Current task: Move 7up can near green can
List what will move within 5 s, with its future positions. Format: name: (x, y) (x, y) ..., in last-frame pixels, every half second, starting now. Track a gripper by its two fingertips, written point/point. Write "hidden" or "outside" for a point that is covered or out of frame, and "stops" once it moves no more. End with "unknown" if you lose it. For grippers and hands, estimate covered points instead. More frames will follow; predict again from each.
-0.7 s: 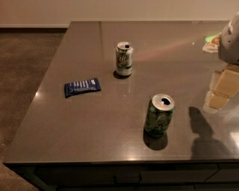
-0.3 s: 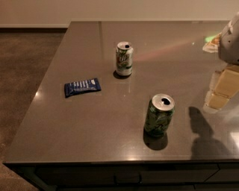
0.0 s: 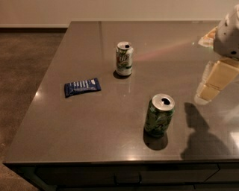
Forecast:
white 7up can: (124, 59) (124, 59) (124, 59) (124, 59) (124, 59) (124, 59) (124, 59) (124, 59) (124, 59) (126, 59) (137, 57)
robot gripper: (199, 101)/(199, 43) (180, 84)/(189, 33) (163, 75)/(180, 32) (147, 72)/(169, 36) (135, 71)/(157, 38) (124, 69)/(147, 40) (116, 68)/(139, 41) (111, 65)/(131, 42) (112, 61)/(123, 46) (116, 57)/(121, 48) (127, 56)/(131, 47)

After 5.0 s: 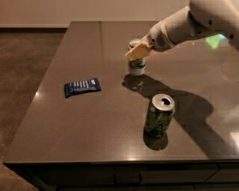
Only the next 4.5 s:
white 7up can: (137, 57) (152, 62) (165, 67) (177, 75) (187, 86) (190, 98) (188, 107) (185, 114) (182, 114) (180, 114)
robot gripper: (127, 56)/(131, 47) (142, 61)/(146, 51) (156, 67)/(160, 55) (168, 76)/(172, 61) (179, 87)/(182, 70) (183, 100)/(185, 80) (182, 110)/(182, 89) (179, 118)/(178, 95) (176, 120)/(174, 95) (174, 120)/(172, 95)

